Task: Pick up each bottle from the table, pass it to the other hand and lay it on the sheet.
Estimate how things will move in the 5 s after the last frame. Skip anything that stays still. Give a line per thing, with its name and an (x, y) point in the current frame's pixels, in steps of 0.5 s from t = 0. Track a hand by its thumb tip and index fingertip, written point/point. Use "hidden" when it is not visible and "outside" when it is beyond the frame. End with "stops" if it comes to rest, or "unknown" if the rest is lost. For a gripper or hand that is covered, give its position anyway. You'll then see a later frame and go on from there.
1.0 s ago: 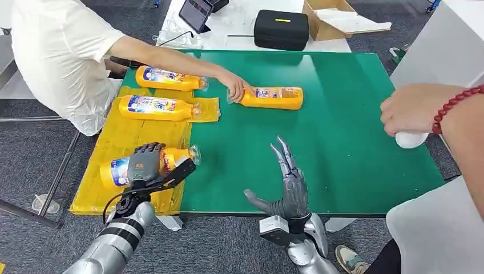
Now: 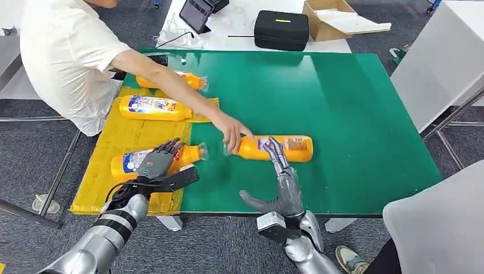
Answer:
orange detergent bottle: (271, 148) (272, 169) (274, 174) (274, 170) (272, 167) (271, 167) (269, 165) (270, 162) (271, 163) (274, 163) (265, 163)
orange detergent bottle: (157, 161) (157, 163) (157, 163) (157, 163) (157, 155) (158, 137) (160, 129) stops
left robot hand: (180, 168)/(185, 142) (215, 186)/(201, 146) (232, 191)/(202, 142) (232, 184)/(198, 135) (236, 182)/(202, 132) (240, 183)/(207, 132) (242, 184)/(209, 133) (245, 185)/(213, 134) (237, 187)/(205, 140) (214, 190)/(181, 154) (196, 190)/(163, 158)
right robot hand: (240, 192)/(263, 145) (272, 195)/(283, 153) (299, 193)/(306, 153) (301, 189)/(308, 148) (295, 183)/(301, 144) (291, 177)/(297, 143) (291, 175)/(295, 145) (292, 174)/(293, 148) (291, 179)/(295, 152) (290, 190)/(299, 159) (278, 191)/(292, 158)
human hand on the left: (240, 135)/(253, 139) (238, 152)/(251, 158) (240, 158)/(252, 165) (210, 157)/(214, 168) (175, 147)/(171, 162) (170, 128)/(165, 143) (151, 84)/(151, 90) (121, 32)/(127, 26) outside outside outside
human hand on the right: outside outside outside outside outside (461, 56)/(454, 43) (455, 64)/(447, 50) (462, 56)/(456, 43) (474, 38)/(472, 27) outside outside

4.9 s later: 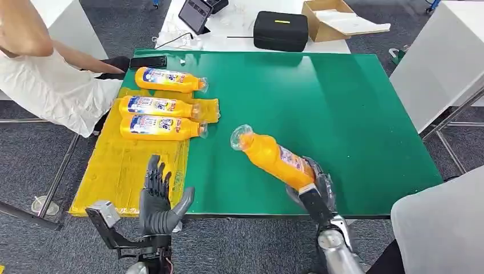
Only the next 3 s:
orange detergent bottle: (277, 160) (219, 175) (212, 176) (205, 177) (198, 178) (177, 170) (137, 159)
left robot hand: (191, 188)/(157, 156) (213, 194)/(184, 167) (214, 190)/(190, 164) (215, 187)/(196, 161) (216, 183)/(203, 159) (200, 173)/(176, 153) (159, 169)/(129, 142)
right robot hand: (287, 189)/(302, 157) (241, 199)/(249, 161) (234, 202)/(241, 164) (228, 205)/(234, 166) (221, 207)/(226, 169) (216, 222)/(222, 174) (270, 208)/(278, 165)

